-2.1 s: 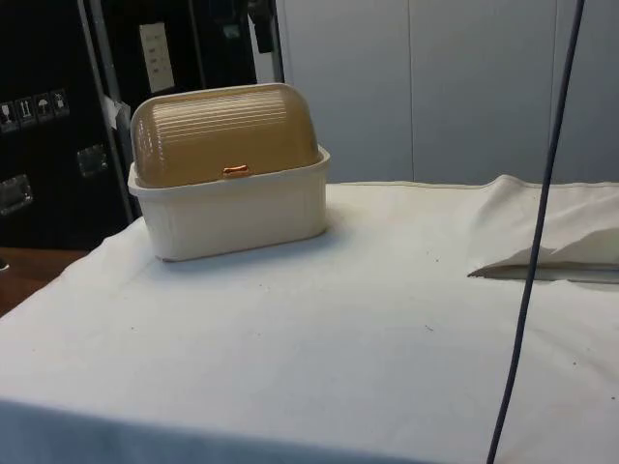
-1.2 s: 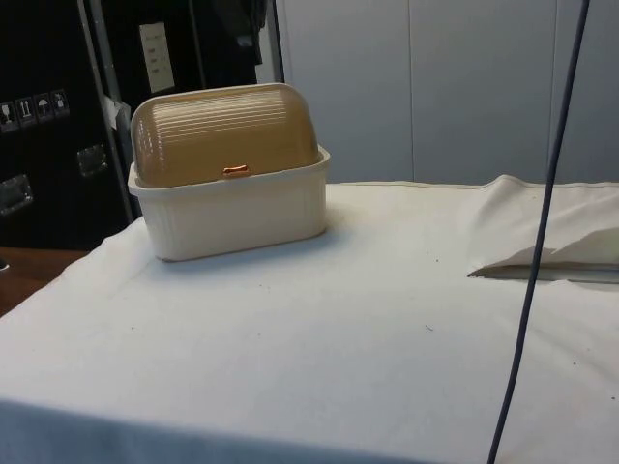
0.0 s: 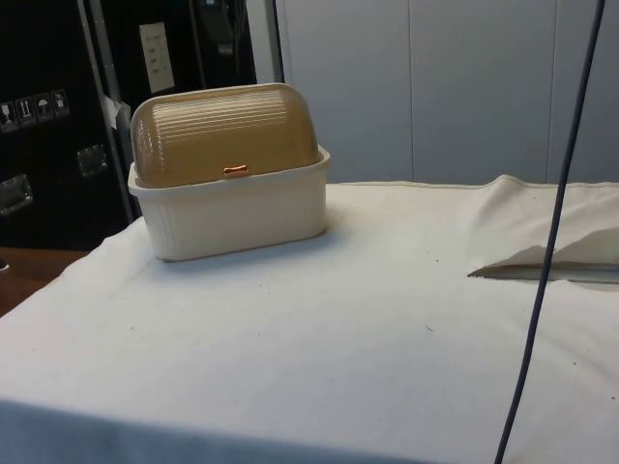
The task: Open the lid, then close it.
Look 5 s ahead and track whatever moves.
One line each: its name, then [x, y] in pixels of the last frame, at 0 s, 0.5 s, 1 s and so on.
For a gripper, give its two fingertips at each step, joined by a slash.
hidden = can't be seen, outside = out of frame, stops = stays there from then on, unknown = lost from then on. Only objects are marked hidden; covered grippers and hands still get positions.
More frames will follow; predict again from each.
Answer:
black robot gripper: [228, 72]/[226, 70] [226, 75]/[224, 73] [224, 81]/[222, 79] [225, 89]/[223, 87] [228, 108]/[226, 106] [223, 142]/[221, 139] [222, 167]/[221, 164] [223, 182]/[222, 178] [223, 189]/[222, 185] stops

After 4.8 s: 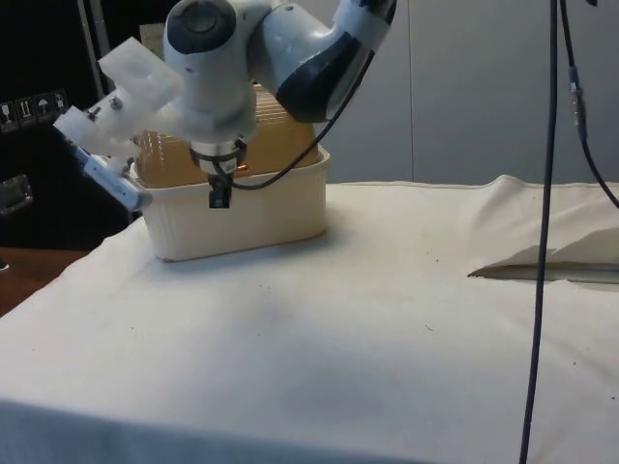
translucent amber ribbed lid: [226, 136] [226, 136] [226, 136] [226, 136] [226, 135] [226, 134] [226, 129] [225, 121] [224, 115] stops
black robot gripper: [221, 193]/[221, 189] [227, 190]/[226, 186] [232, 181]/[231, 177] [233, 181]/[233, 177] [233, 178]/[233, 174] [234, 172]/[233, 169] [234, 163]/[233, 159] [231, 143]/[230, 139] [224, 121]/[223, 117] [216, 101]/[215, 98] [214, 89]/[213, 86]

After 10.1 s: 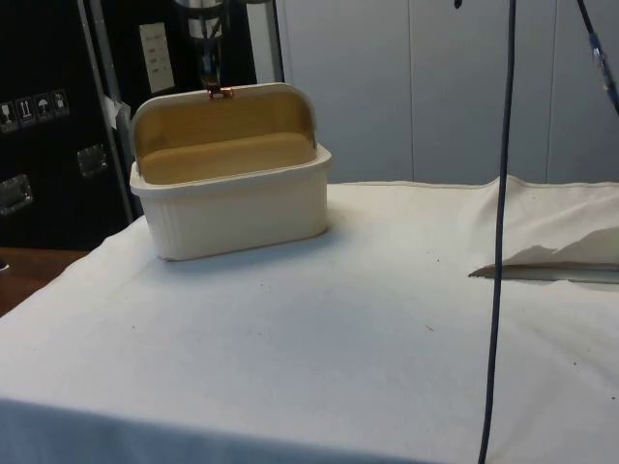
translucent amber ribbed lid: [223, 118] [223, 115] [223, 113] [223, 116] [225, 130] [226, 136] stops
black robot gripper: [215, 95]/[214, 92] [213, 99]/[212, 96] [214, 108]/[213, 105] [214, 119]/[213, 116] [212, 132]/[211, 129] [213, 139]/[212, 136] [216, 139]/[215, 136] [223, 133]/[222, 130] [231, 131]/[230, 128] [234, 134]/[233, 131] [239, 145]/[237, 143]

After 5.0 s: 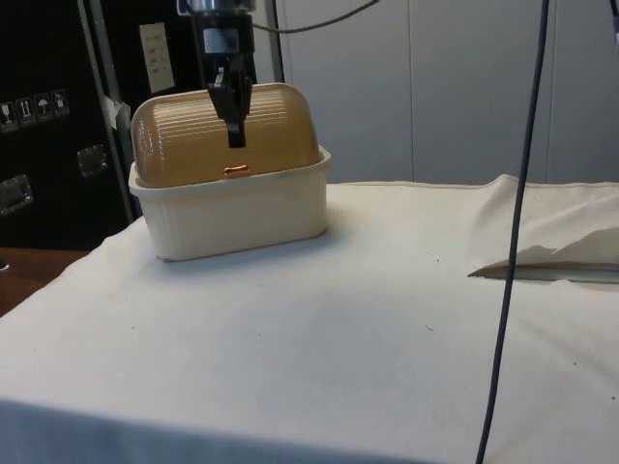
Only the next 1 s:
black robot gripper: [238, 146]/[236, 143] [247, 139]/[246, 136] [256, 131]/[255, 128]

